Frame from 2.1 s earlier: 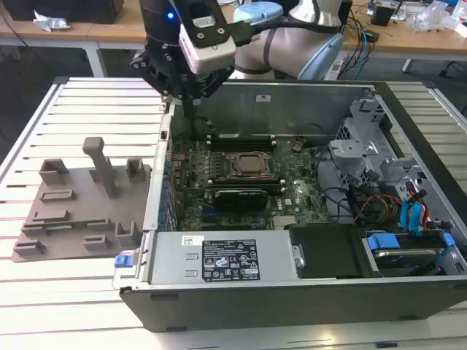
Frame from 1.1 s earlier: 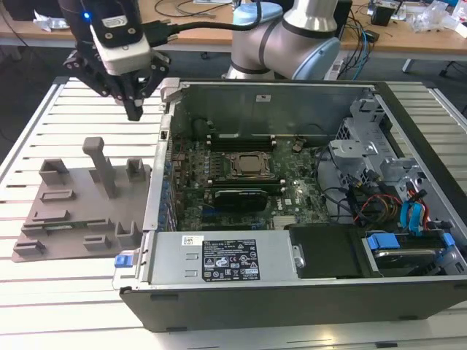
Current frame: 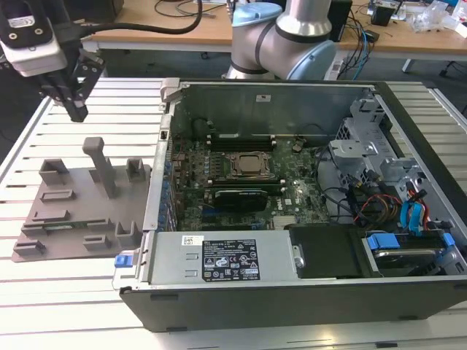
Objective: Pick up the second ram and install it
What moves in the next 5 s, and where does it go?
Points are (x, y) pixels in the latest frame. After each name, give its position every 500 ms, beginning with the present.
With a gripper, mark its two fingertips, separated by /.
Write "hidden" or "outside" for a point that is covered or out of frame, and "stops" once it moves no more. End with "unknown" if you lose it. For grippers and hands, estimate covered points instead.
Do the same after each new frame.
gripper: (80, 118)/(80, 118) (70, 128)/(70, 128) (58, 142)/(58, 142) (51, 152)/(51, 152) stops

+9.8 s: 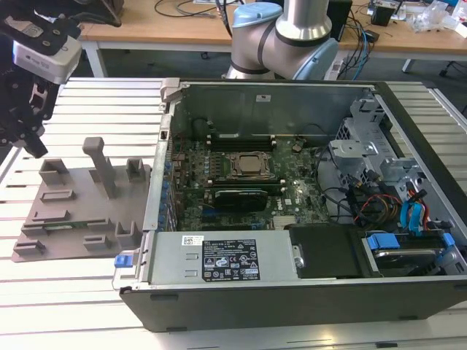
gripper: (43, 151)/(43, 151) (42, 152)/(42, 152) (41, 152)/(41, 152) (41, 152)/(41, 152) (40, 153)/(40, 153) (40, 153)/(40, 153) (44, 147)/(36, 158) (46, 151)/(39, 163) (49, 155)/(41, 166) (51, 160)/(44, 171) (53, 163)/(46, 174)

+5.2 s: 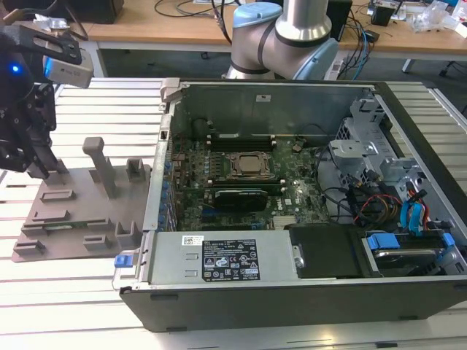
gripper: (53, 164)/(46, 175) (56, 167)/(49, 178) (58, 171)/(51, 182) (60, 174)/(53, 185) (62, 179)/(56, 190) (65, 184)/(59, 195) (61, 193)/(56, 204) (62, 198)/(57, 209) (64, 201)/(59, 212) (65, 207)/(61, 217) (69, 213)/(65, 223)

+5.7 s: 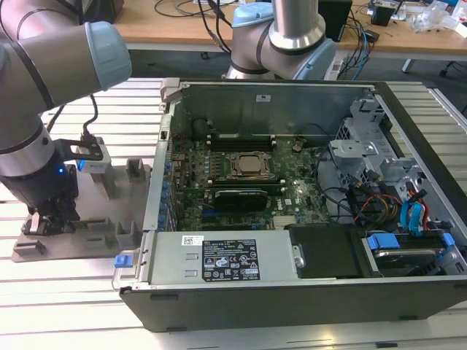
green RAM stick: (66, 225) (66, 226) (66, 226) (66, 226) (66, 227) (66, 227) (66, 227) (65, 225) (61, 220) (59, 217) (57, 214)
gripper: (75, 220)/(71, 230) (74, 224)/(73, 226) (74, 224)/(73, 226) (73, 224)/(73, 226) (73, 225)/(72, 227) (73, 225)/(73, 227) (73, 225)/(73, 227) (73, 225)/(72, 227) (69, 219)/(68, 221) (65, 214)/(65, 216) (63, 211)/(62, 213)

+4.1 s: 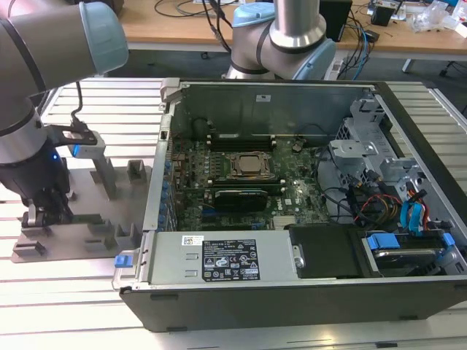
green RAM stick: (61, 219) (58, 217) (56, 214) (54, 211) (52, 208) (50, 206) (48, 204) (46, 201) (42, 196) (36, 189) (24, 173)
gripper: (68, 218)/(68, 220) (65, 213)/(64, 215) (62, 210)/(62, 212) (61, 208)/(61, 210) (60, 206)/(59, 208) (58, 204)/(58, 206) (57, 202)/(57, 204) (54, 198)/(54, 200) (52, 195)/(51, 197) (46, 186)/(45, 188) (35, 170)/(34, 172)

